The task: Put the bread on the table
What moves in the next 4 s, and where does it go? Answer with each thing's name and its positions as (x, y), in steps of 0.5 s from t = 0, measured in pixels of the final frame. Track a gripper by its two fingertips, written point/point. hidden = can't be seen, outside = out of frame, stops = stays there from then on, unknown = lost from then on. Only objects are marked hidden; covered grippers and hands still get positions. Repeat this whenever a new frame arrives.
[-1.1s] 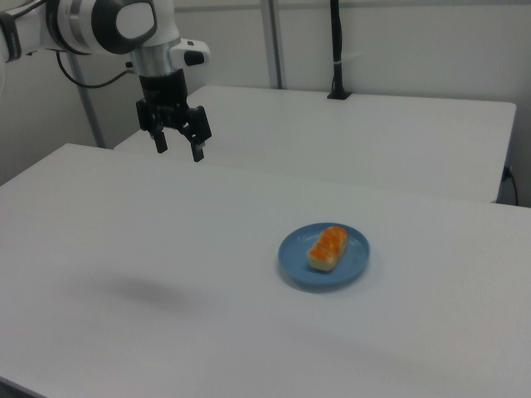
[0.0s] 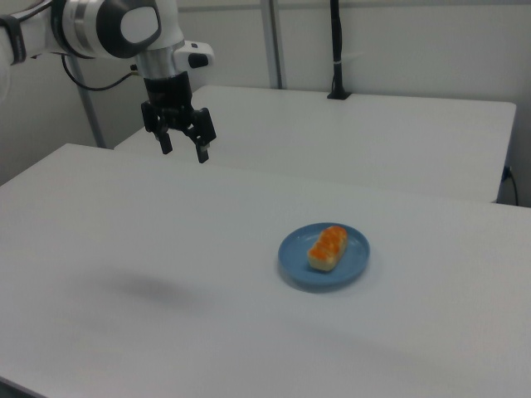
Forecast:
bread with orange top: (328, 248) (328, 248) (327, 246) (327, 243) (282, 242) (195, 243) (108, 243) (62, 254) (52, 272)
gripper: (205, 161)/(172, 154) (286, 190)/(252, 184) (345, 233)/(312, 225) (343, 259)/(315, 253) (330, 220)/(314, 217) (201, 194)/(186, 192) (110, 227)/(92, 225) (59, 273)/(41, 271) (63, 273)/(33, 270)

